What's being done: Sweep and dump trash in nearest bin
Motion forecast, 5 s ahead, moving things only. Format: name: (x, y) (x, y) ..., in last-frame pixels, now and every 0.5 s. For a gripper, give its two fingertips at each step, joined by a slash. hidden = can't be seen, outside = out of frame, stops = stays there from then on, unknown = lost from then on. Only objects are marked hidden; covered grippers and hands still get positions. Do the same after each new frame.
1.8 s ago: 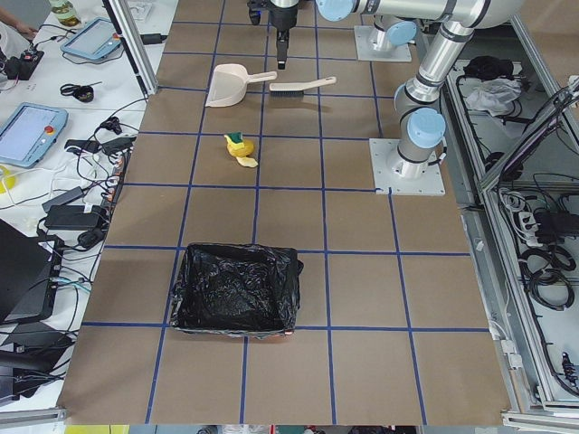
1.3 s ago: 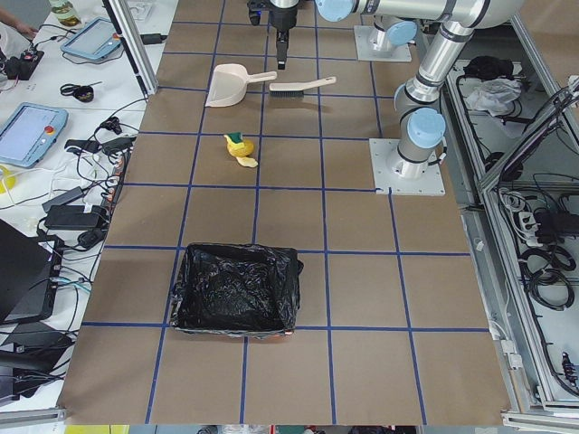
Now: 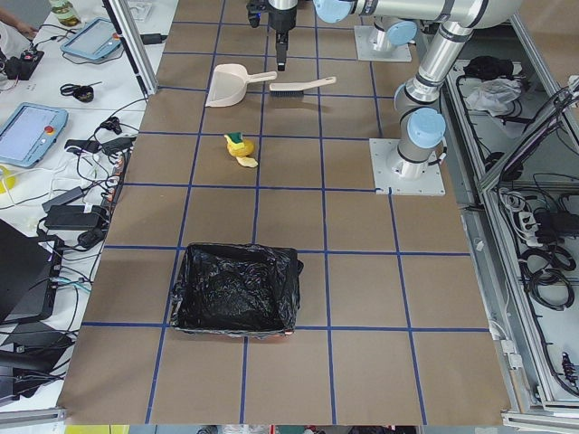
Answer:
robot's left gripper: (281, 71)/(282, 52) (281, 70)/(282, 52) (278, 75)/(279, 56) (262, 82)/(263, 64) (252, 79)/(254, 61) (248, 74)/(250, 58) (250, 72)/(252, 57) (254, 74)/(256, 59) (259, 79)/(262, 65) (260, 84)/(265, 70) (264, 83)/(267, 74)
robot's right gripper: outside outside outside (291, 5)/outside (293, 23)/(294, 10) (298, 37)/(300, 23) (309, 56)/(310, 42) (322, 79)/(321, 66) (325, 89)/(323, 75) (326, 90)/(324, 78) (325, 87)/(325, 83)

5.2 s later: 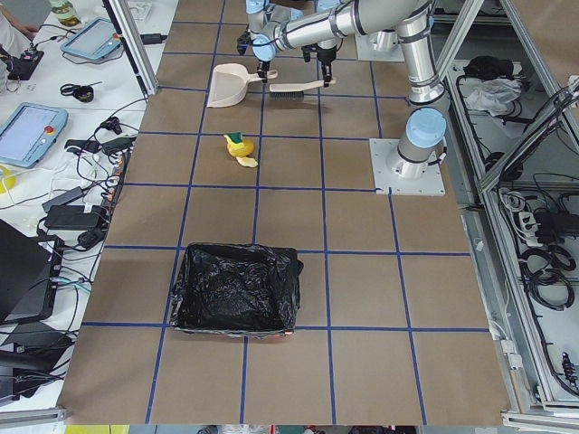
beige dustpan: (233, 84) (232, 80) (228, 76) (218, 72) (208, 72) (194, 78) (194, 96) (200, 119) (209, 142) (229, 165) (235, 179)
beige hand brush: (297, 89) (295, 85) (293, 80) (292, 71) (286, 67) (274, 70) (270, 81) (271, 97) (273, 112) (285, 125) (289, 133)
robot's left gripper: (265, 83)/(267, 76) (263, 77)/(265, 71) (263, 77)/(264, 72) (258, 75)/(260, 69) (239, 73)/(242, 67) (229, 81)/(232, 74) (229, 97)/(233, 90) (233, 127)/(240, 120) (240, 162)/(249, 156) (246, 192)/(257, 188) (239, 207)/(250, 206)
robot's right gripper: (325, 87)/(325, 83) (324, 86)/(324, 82) (319, 84)/(320, 80) (313, 81)/(316, 77) (309, 80)/(313, 77) (290, 85)/(295, 83) (275, 97)/(280, 95) (278, 112)/(282, 109) (296, 126)/(300, 123) (312, 135)/(315, 131) (311, 142)/(314, 139)

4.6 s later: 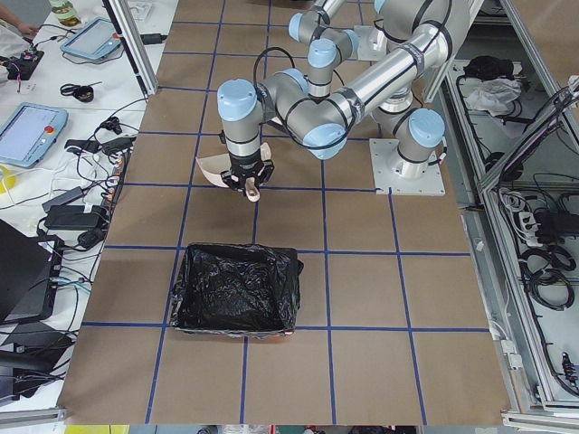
beige dustpan: (233, 170) (236, 182) (236, 190) (234, 189) (231, 188) (230, 186) stops
beige hand brush: (288, 128) (290, 135) (290, 140) (287, 143) (283, 146) (277, 148) (269, 150) (256, 153) (251, 155) (250, 148) (251, 134)
pale yellow croissant: hidden hidden (246, 161) (246, 161) (246, 161) (246, 161) (246, 161) (242, 164) (242, 179) (242, 184) (242, 184)
robot's left gripper: (245, 195)/(256, 192) (238, 211)/(248, 210) (229, 219)/(240, 220) (223, 218)/(234, 219) (225, 221)/(235, 221) (224, 217)/(234, 217) stops
robot's right gripper: (312, 136)/(316, 132) (309, 145)/(312, 141) (302, 156)/(305, 152) (302, 160)/(305, 156) (300, 158)/(303, 154) (300, 155)/(303, 151) (293, 155)/(296, 151) (283, 162)/(285, 159) (283, 162)/(282, 158) (286, 152)/(285, 148) (291, 130)/(291, 126)

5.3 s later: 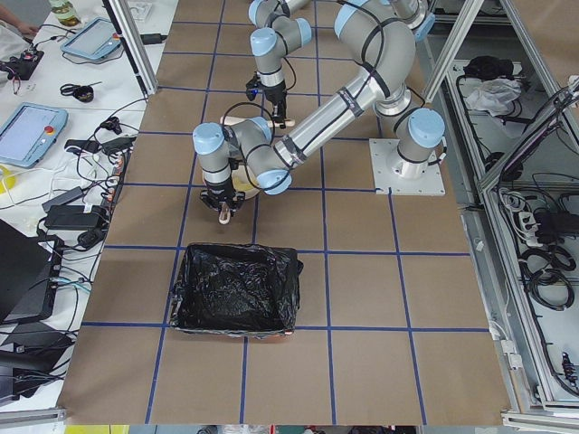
beige dustpan: (229, 184) (229, 184) (229, 184) (229, 184) (229, 184) (229, 184) (229, 180) (230, 179) (231, 183) (236, 217) (242, 255)
beige hand brush: (252, 125) (246, 133) (240, 141) (238, 143) (241, 140) (243, 137) (250, 117) (270, 97) (298, 83) (302, 83) (303, 84)
golden oval bread roll: hidden hidden hidden hidden hidden hidden hidden hidden (212, 176) (219, 212) (227, 253)
pale yellow croissant: (242, 184) (242, 184) (242, 184) (242, 184) (242, 184) (242, 184) (242, 181) (245, 180) (250, 181) (255, 216) (259, 255)
robot's left gripper: (223, 214)/(233, 215) (223, 214)/(233, 215) (223, 214)/(233, 215) (223, 214)/(233, 215) (223, 215)/(233, 215) (223, 215)/(233, 215) (223, 211)/(233, 211) (224, 205)/(234, 205) (231, 220)/(242, 218) (245, 250)/(257, 247) (273, 301)/(286, 295)
robot's right gripper: (283, 128)/(284, 124) (264, 141)/(267, 137) (267, 141)/(267, 137) (270, 137)/(268, 133) (271, 133)/(267, 130) (271, 132)/(268, 129) (273, 118)/(272, 114) (308, 84)/(307, 80) (330, 77)/(329, 73) (333, 79)/(332, 75) (333, 82)/(332, 78)

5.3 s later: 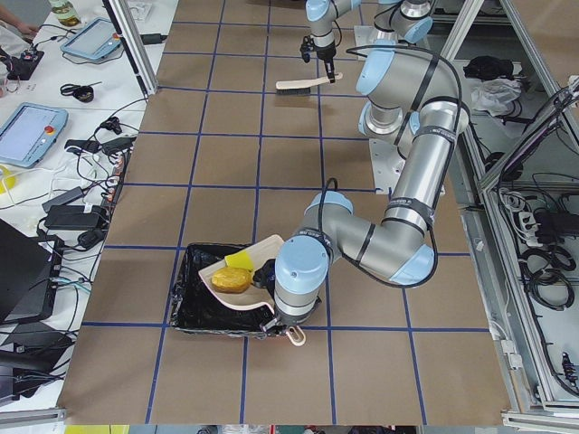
beige dustpan: (246, 278) (239, 305) (236, 306) (235, 304) (230, 301) (219, 297) (209, 271) (198, 236) (188, 200) (177, 154) (166, 102)
golden oval bread roll: (232, 279) (225, 304) hidden hidden hidden (249, 266) stops
yellow and green sponge piece: (239, 260) (232, 284) hidden hidden hidden (262, 287) stops
pale yellow croissant: (262, 280) (255, 304) hidden hidden hidden (232, 279) stops
robot's left gripper: (283, 332)/(295, 325) (279, 357)/(291, 349) (250, 342)/(264, 337) (245, 340)/(260, 337) (241, 334)/(256, 332) (215, 328)/(231, 329) (189, 309)/(205, 314) (185, 293)/(201, 298) (188, 233)/(203, 235) (194, 173)/(206, 170) (205, 118)/(212, 114)
robot's right gripper: (332, 83)/(332, 78) (332, 85)/(331, 74) (330, 84)/(329, 72) (315, 66)/(315, 53) (287, 16)/(290, 2) outside outside outside outside stops

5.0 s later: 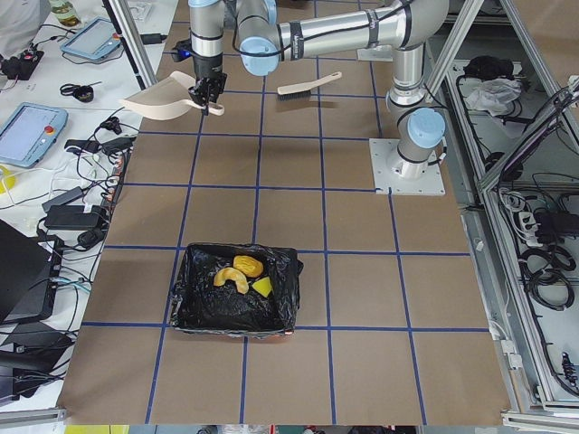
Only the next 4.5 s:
beige dustpan: (166, 98) (192, 79) (217, 72) (237, 75) (239, 81) stops
robot's left gripper: (206, 115)/(213, 110) (232, 86)/(236, 80) (256, 74)/(259, 68) (270, 75)/(273, 70) (271, 80)/(273, 74) (269, 81)/(271, 76) (267, 83)/(268, 78) (267, 84)/(268, 78) (269, 84)/(270, 78) (270, 83)/(272, 74)

